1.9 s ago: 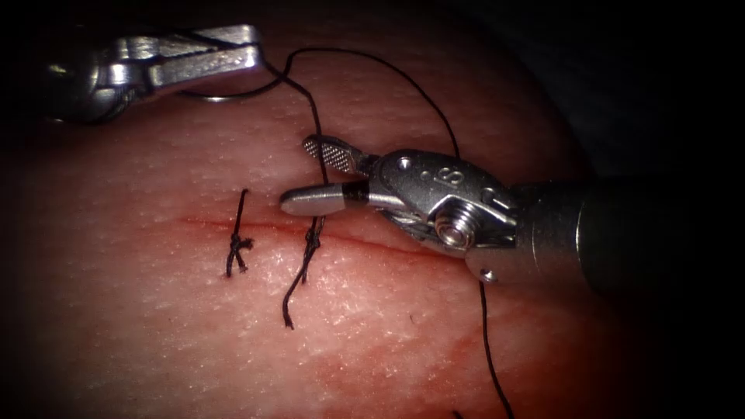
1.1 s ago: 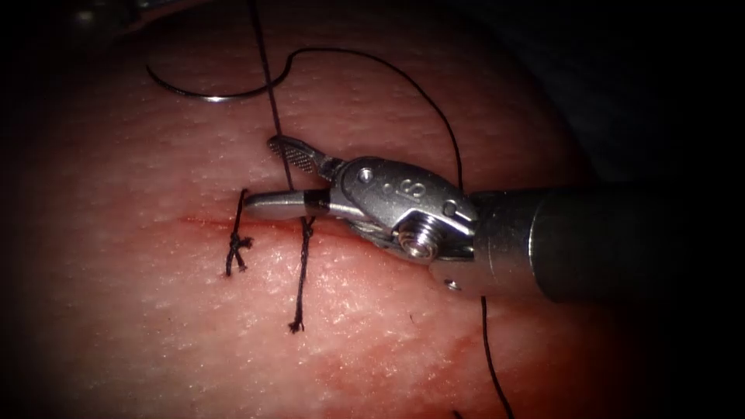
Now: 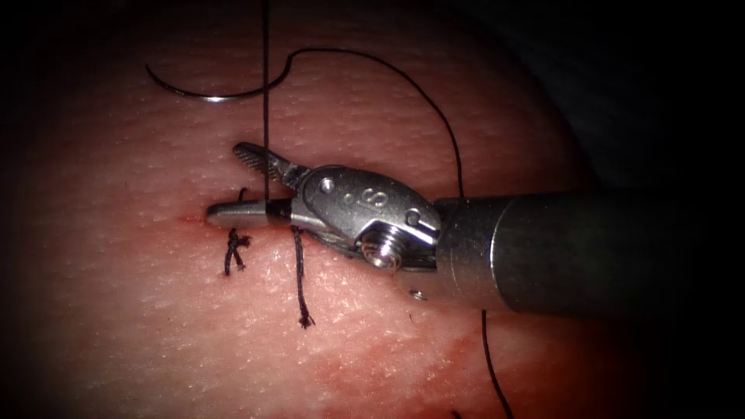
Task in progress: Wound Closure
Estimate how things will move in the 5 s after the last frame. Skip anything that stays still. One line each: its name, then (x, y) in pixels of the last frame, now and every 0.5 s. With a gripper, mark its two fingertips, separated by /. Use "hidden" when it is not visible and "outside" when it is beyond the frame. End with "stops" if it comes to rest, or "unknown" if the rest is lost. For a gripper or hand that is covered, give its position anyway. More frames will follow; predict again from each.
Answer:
black suture thread piece: (265, 105) (292, 107) (291, 105) (279, 102) (276, 94) (286, 78) (290, 73) (294, 65) (313, 90) (302, 111) (282, 130)
left gripper: outside outside outside outside outside outside outside outside (305, 7)/(310, 33) (278, 129)/(279, 151) (245, 281)/(240, 300)
right gripper: (235, 149)/(207, 214) (256, 152)/(232, 221) (247, 144)/(222, 213) (229, 142)/(203, 210) (215, 147)/(194, 200) (206, 163)/(199, 178) (230, 145)/(209, 200) (326, 142)/(300, 210) (421, 140)/(391, 205) (430, 140)/(400, 204) (418, 140)/(388, 204)

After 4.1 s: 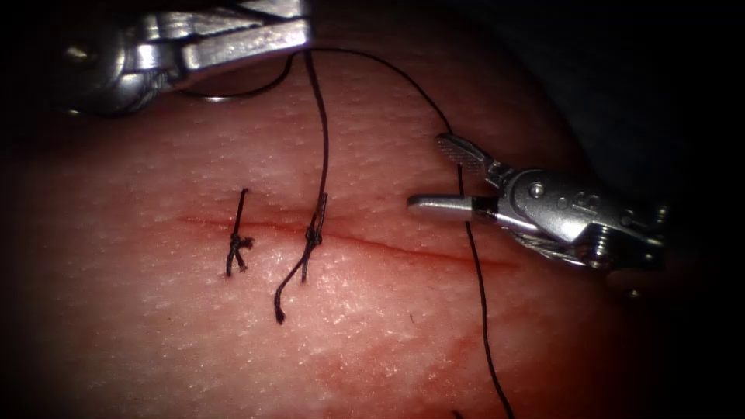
black suture thread piece: (318, 97) (298, 115) (278, 133) (254, 136) (273, 126) (301, 109) (283, 97) (275, 95) (277, 90) (281, 83) (281, 82)
left gripper: (305, 7)/(310, 33) (271, 159)/(271, 181) (238, 311)/(233, 330) (211, 405)/(204, 417) outside outside (201, 327)/(194, 417) (240, 295)/(237, 411) (268, 276)/(260, 396) (291, 263)/(276, 381) (303, 264)/(284, 364)
right gripper: (439, 140)/(409, 204) (427, 140)/(397, 204) (416, 141)/(386, 205) (407, 141)/(378, 205) (427, 144)/(398, 210) (501, 160)/(472, 232) (442, 201)/(416, 279) (381, 223)/(358, 301) (364, 200)/(341, 278) (358, 168)/(334, 245) (354, 156)/(331, 232)

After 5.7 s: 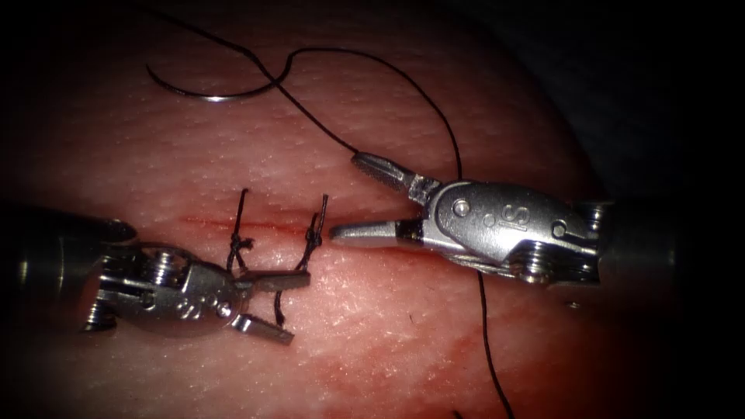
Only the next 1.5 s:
left gripper: (309, 279)/(291, 339) (309, 276)/(296, 320) (310, 274)/(301, 301) (311, 271)/(305, 286)
right gripper: (353, 158)/(331, 234) (361, 182)/(343, 260) (369, 207)/(356, 285) (376, 226)/(365, 306)

